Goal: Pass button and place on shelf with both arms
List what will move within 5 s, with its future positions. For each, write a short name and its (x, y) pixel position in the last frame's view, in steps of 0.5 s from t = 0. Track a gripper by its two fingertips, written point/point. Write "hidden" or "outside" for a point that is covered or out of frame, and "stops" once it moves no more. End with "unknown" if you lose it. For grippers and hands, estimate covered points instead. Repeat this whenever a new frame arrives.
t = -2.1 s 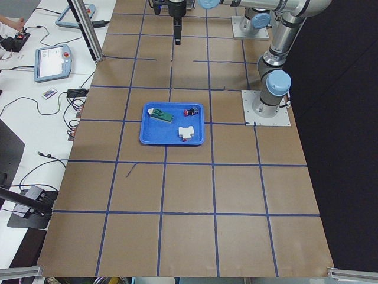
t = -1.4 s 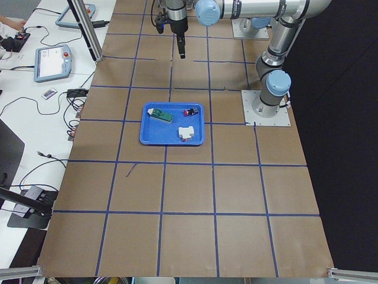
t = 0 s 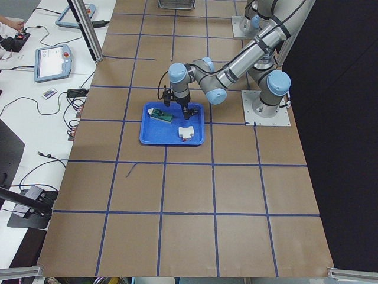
red and black push button: (191, 112) (191, 112) (191, 112) (191, 112) (191, 112) (191, 112) (188, 108) (183, 100) hidden hidden hidden
robot's left gripper: (187, 119)/(185, 106) (190, 120)/(187, 107) (193, 120)/(191, 107) (195, 120)/(192, 108) (196, 121)/(194, 109) (198, 121)/(195, 109) (197, 119)/(196, 112) (190, 113)/(190, 107) (179, 74)/(181, 68) (187, 34)/(192, 30) (191, 23)/(197, 22)

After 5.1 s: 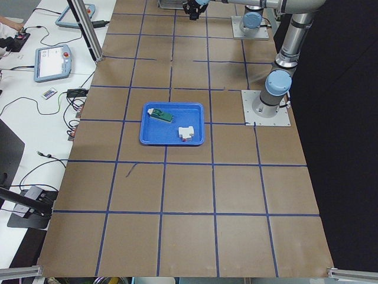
robot's right gripper: outside outside outside outside outside outside/(190, 7) (192, 1)/(192, 10) (192, 4)/(192, 12) (192, 5)/(192, 13) (193, 6)/(193, 14) (193, 9)/(193, 13)

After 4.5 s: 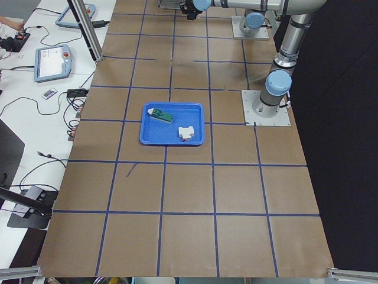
robot's left gripper: (187, 21)/(194, 20) (187, 20)/(194, 20) (186, 20)/(195, 20) (178, 25)/(193, 23) (171, 44)/(184, 36) (174, 55)/(180, 44) (178, 52)/(179, 39) stops
robot's right gripper: (193, 6)/(193, 14) (193, 9)/(193, 13) (193, 9)/(192, 13) (190, 4)/(189, 8) outside outside outside outside outside outside outside

